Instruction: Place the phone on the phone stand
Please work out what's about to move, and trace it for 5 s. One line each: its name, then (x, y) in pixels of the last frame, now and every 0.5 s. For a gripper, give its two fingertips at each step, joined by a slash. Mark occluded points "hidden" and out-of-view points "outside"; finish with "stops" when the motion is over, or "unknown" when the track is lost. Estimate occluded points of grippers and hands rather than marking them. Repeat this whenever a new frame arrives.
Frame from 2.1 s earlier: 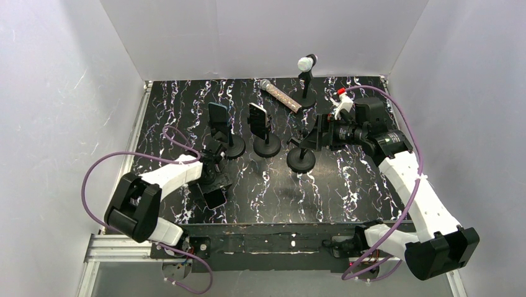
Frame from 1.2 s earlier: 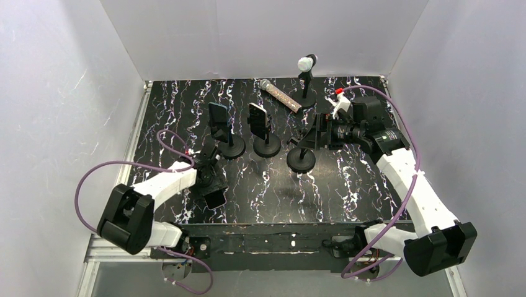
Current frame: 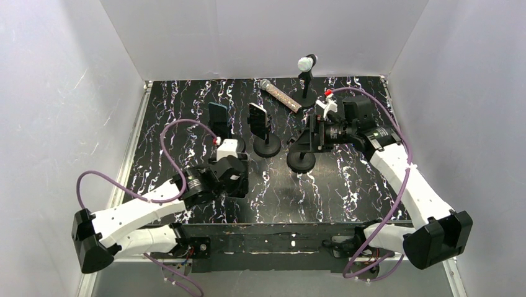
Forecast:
black smartphone: (238, 180) (264, 181) (269, 179) (271, 173) (278, 166) (294, 156) (315, 142) (326, 135) stops
robot's left gripper: (228, 180)/(246, 181) (250, 175)/(268, 182) (254, 173)/(272, 181) (254, 166)/(279, 176) (255, 151)/(273, 158) (262, 154)/(279, 161) (268, 145)/(285, 152) (275, 140)/(288, 149) (284, 141)/(292, 147) (283, 135)/(292, 143) (286, 135)/(290, 140)
robot's right gripper: (289, 149)/(302, 150) (275, 154)/(284, 156) (270, 158)/(274, 159) (273, 158)/(273, 158) (286, 153)/(287, 153) (319, 134)/(320, 134) (335, 131)/(336, 131) (343, 126)/(345, 126) stops

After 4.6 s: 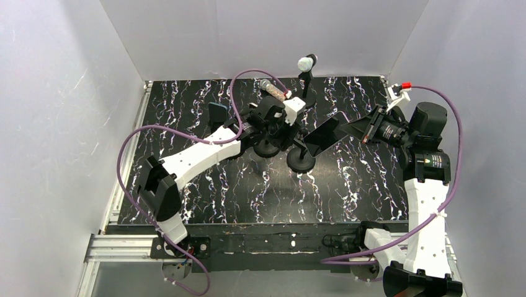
black smartphone: (325, 135) (325, 134) (322, 136) (318, 139) (313, 145) (311, 150) (309, 150) (303, 155) (292, 164) (285, 165) (282, 163)
black round-base phone stand: (301, 155) (301, 155) (297, 159) (293, 165) stops
robot's left gripper: (284, 135)/(292, 142) (286, 136)/(290, 140) (288, 138)/(288, 138) (280, 147)/(281, 147) (269, 153)/(283, 160) (262, 148)/(278, 157) (269, 154)/(279, 162) (276, 157)/(280, 161) stops
robot's right gripper: (342, 126)/(343, 126) (341, 125)/(342, 125) (340, 126)/(341, 126) (334, 130)/(334, 130) (324, 138)/(325, 138) (326, 142)/(327, 141) (325, 141)/(326, 140) (322, 141)/(323, 140) (312, 144)/(312, 143) (296, 158)/(296, 156) (290, 158)/(290, 156)

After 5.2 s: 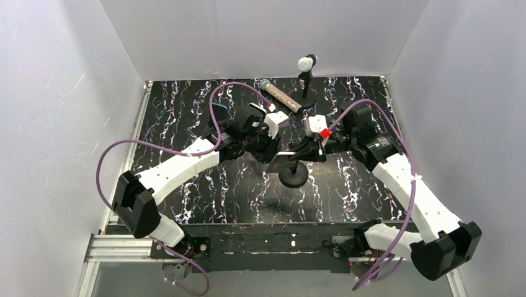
black smartphone: (281, 162) (282, 161) (282, 158) (284, 153) (288, 146) (287, 146) (286, 145) (287, 144) (291, 146) (292, 151) (293, 153)
robot's left gripper: (277, 157)/(279, 159) (277, 157)/(279, 159) (276, 155)/(278, 156) (273, 149)/(274, 150) (272, 146)/(273, 147) (271, 145)/(272, 146) (271, 145)/(272, 145) (263, 143)/(277, 150) (253, 134)/(274, 145) (234, 128)/(257, 138) (229, 128)/(253, 136)
robot's right gripper: (288, 157)/(288, 155) (288, 155)/(288, 153) (289, 151)/(289, 149) (290, 144)/(290, 142) (295, 138)/(296, 136) (293, 136)/(294, 134) (290, 137)/(292, 136) (294, 137)/(295, 136) (296, 142)/(298, 141) (290, 151)/(303, 138) (299, 138)/(313, 126)

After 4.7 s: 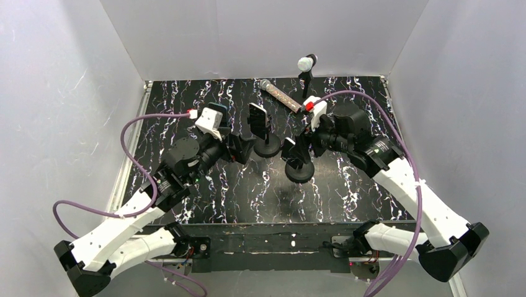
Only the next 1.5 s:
robot's left gripper: (231, 128)/(255, 138) (228, 128)/(253, 136) (186, 142)/(210, 138) (172, 164)/(195, 158)
robot's right gripper: (290, 151)/(304, 136) (307, 134)/(321, 125) (335, 136)/(351, 139) (350, 154)/(370, 160)

